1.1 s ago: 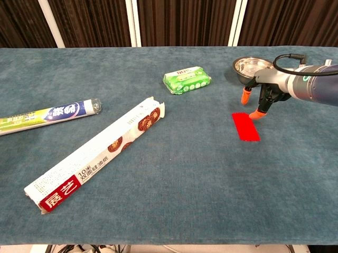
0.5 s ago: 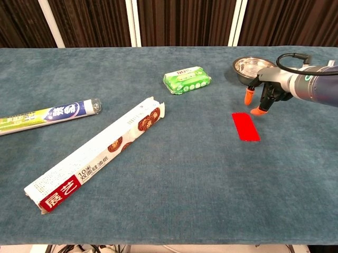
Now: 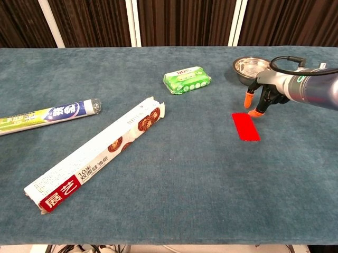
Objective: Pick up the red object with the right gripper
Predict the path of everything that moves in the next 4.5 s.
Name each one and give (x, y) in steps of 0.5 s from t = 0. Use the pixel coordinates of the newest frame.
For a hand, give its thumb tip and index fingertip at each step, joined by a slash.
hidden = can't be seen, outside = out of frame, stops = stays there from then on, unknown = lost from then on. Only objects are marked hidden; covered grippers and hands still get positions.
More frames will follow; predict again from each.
red tape strip: (246, 127) (246, 127) (246, 127) (246, 127) (246, 127) (246, 127) (246, 127) (246, 126) (244, 123) (239, 96)
robot hand with orange fingertips: (249, 113)/(246, 108) (248, 115)/(245, 110) (248, 117)/(245, 113) (246, 115)/(244, 111) (242, 117)/(242, 114) (241, 118)/(242, 115) (241, 116)/(243, 114) (240, 114)/(242, 112) (236, 107)/(238, 105) (242, 77)/(243, 74)

